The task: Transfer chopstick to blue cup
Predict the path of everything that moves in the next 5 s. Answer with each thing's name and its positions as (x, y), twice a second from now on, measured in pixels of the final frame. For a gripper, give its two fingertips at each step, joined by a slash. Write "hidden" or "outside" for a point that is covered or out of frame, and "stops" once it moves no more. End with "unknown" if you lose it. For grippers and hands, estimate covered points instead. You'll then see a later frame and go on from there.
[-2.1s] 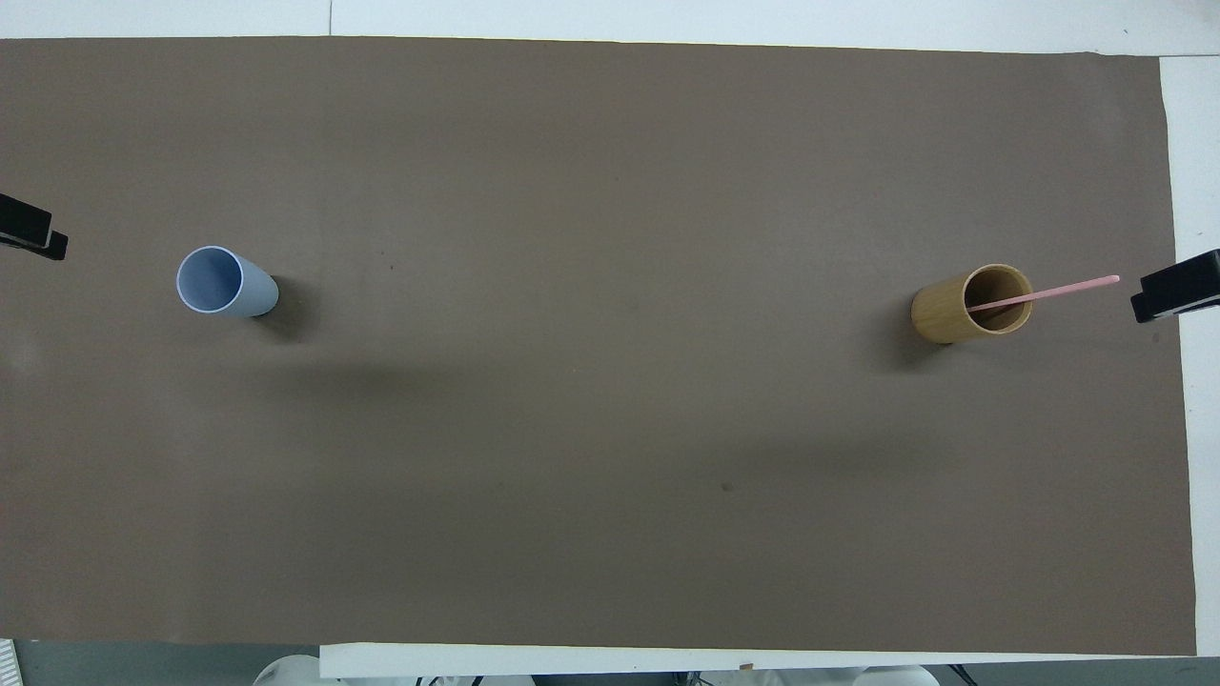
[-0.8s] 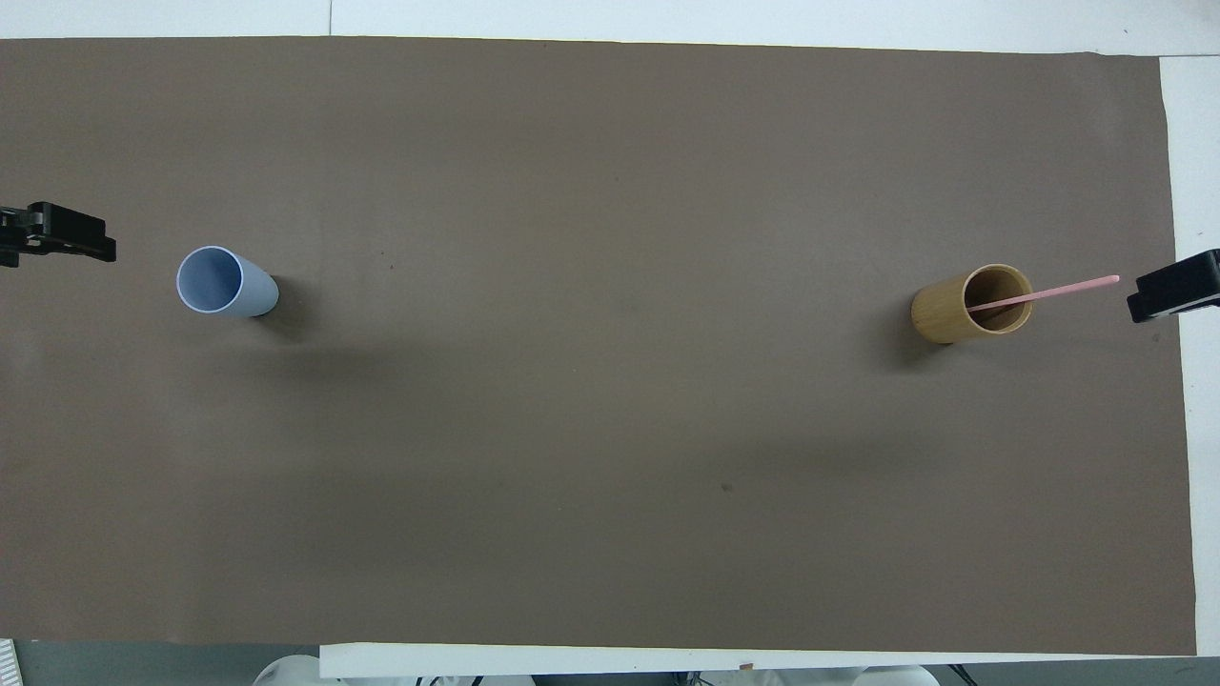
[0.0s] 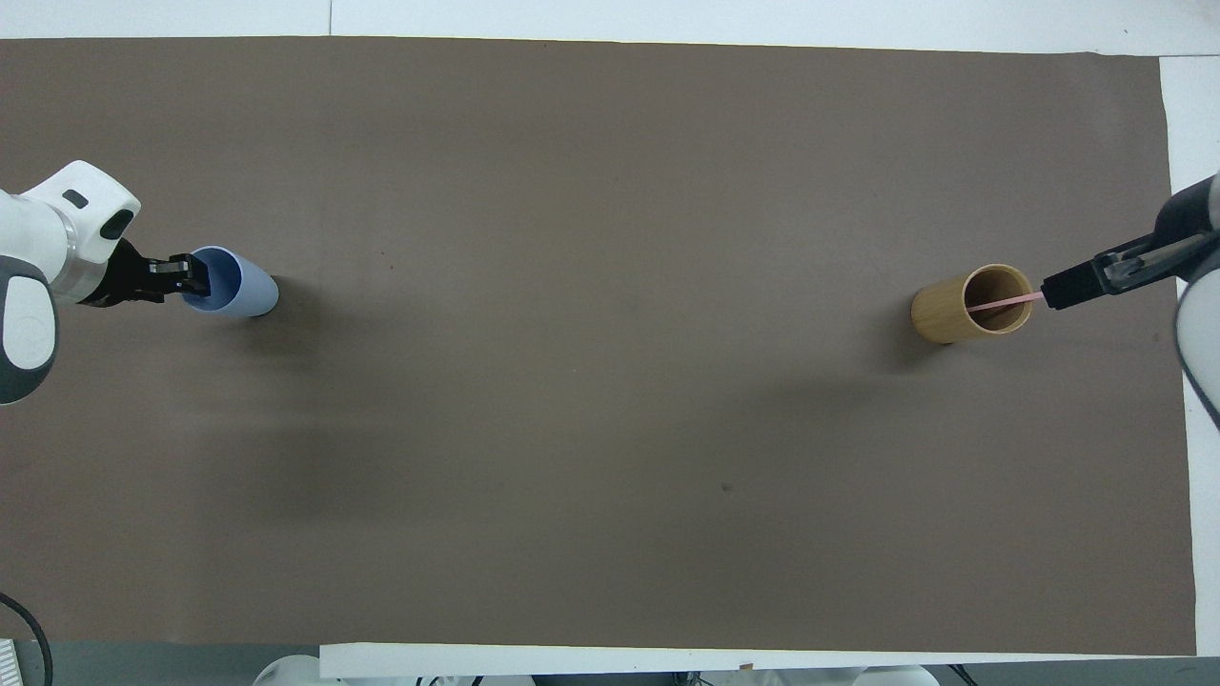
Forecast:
blue cup: (229, 282) (289, 275) (447, 295) (497, 311) stops
pink chopstick: (1031, 295) (1031, 295) (1031, 295) (1031, 295) (1031, 295) (1031, 295) (1031, 301) (1047, 300) (1082, 307) (986, 310) (923, 317)
robot's left gripper: (201, 284)/(155, 291) (250, 274)/(247, 274) (436, 295)/(432, 295) (478, 306)/(453, 312) (474, 295)/(421, 307) (203, 251)/(106, 273) (108, 259)/(9, 271) stops
robot's right gripper: (1151, 260)/(1055, 293) (1089, 237)/(1047, 304) (1114, 269)/(1085, 330) (1098, 277)/(1077, 322) (1085, 275)/(1069, 312) (1081, 279)/(1069, 307) (1081, 287)/(1073, 304) (1088, 298)/(1085, 305) outside (1025, 316)/(1017, 325) (1025, 316)/(1017, 325)

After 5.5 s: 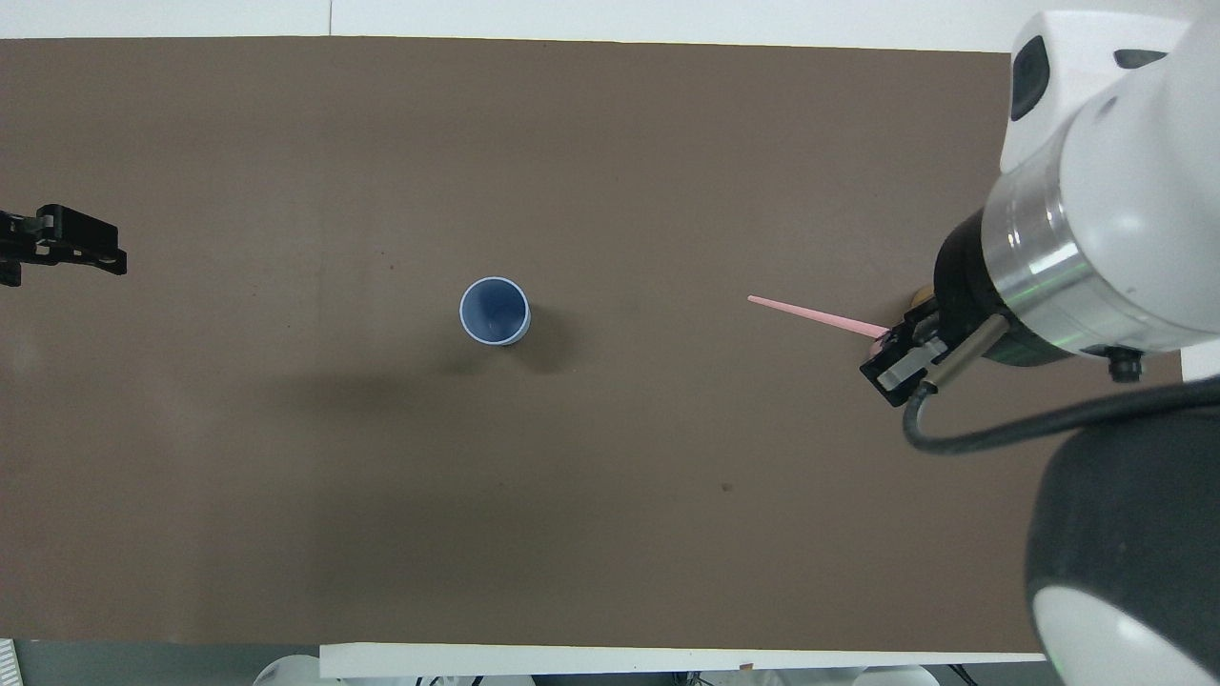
pink chopstick: (854, 326) (831, 319) (807, 311) (822, 291) (862, 269) hidden hidden hidden hidden (526, 318) (521, 330)
robot's right gripper: (903, 337)/(893, 345) (891, 335)/(881, 343) (891, 335)/(881, 343) (834, 323)/(823, 330) (904, 281)/(895, 286) (595, 380)/(584, 381) (493, 402)/(483, 402) (499, 374)/(489, 374) (534, 366)/(488, 366) (674, 275)/(573, 275) (1128, 217)/(1009, 217)

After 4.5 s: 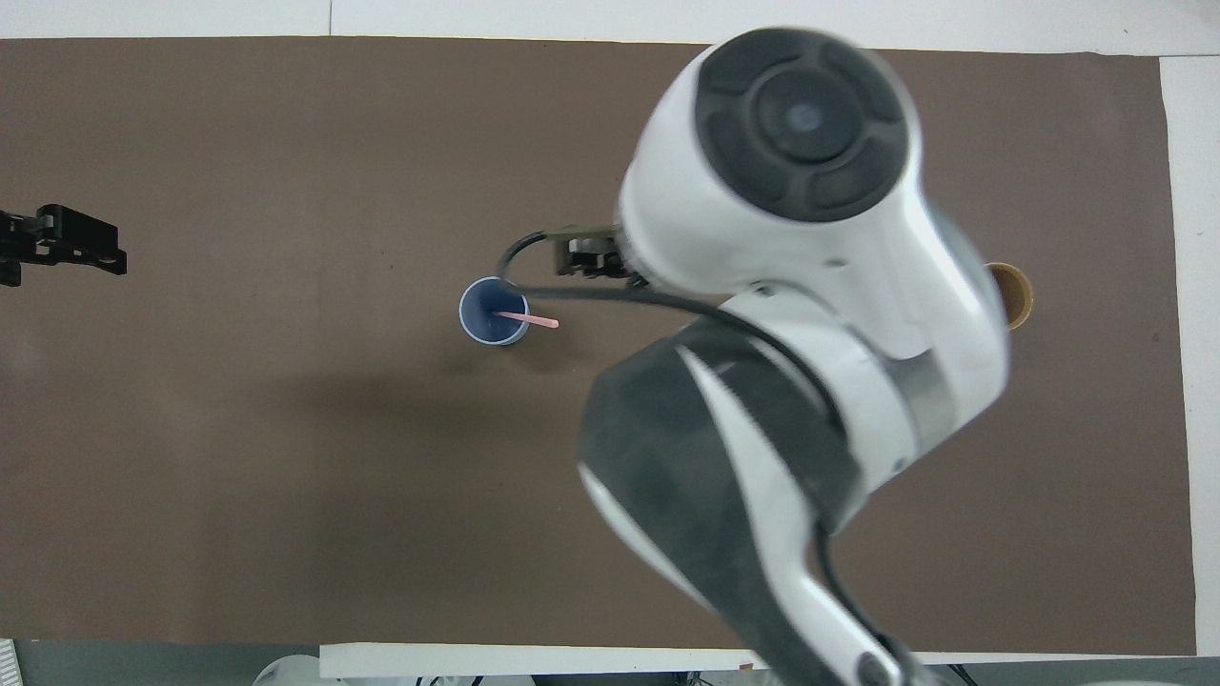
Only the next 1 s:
robot's right gripper: (685, 271)/(583, 271) (1139, 217)/(1020, 217) outside/(1107, 254)

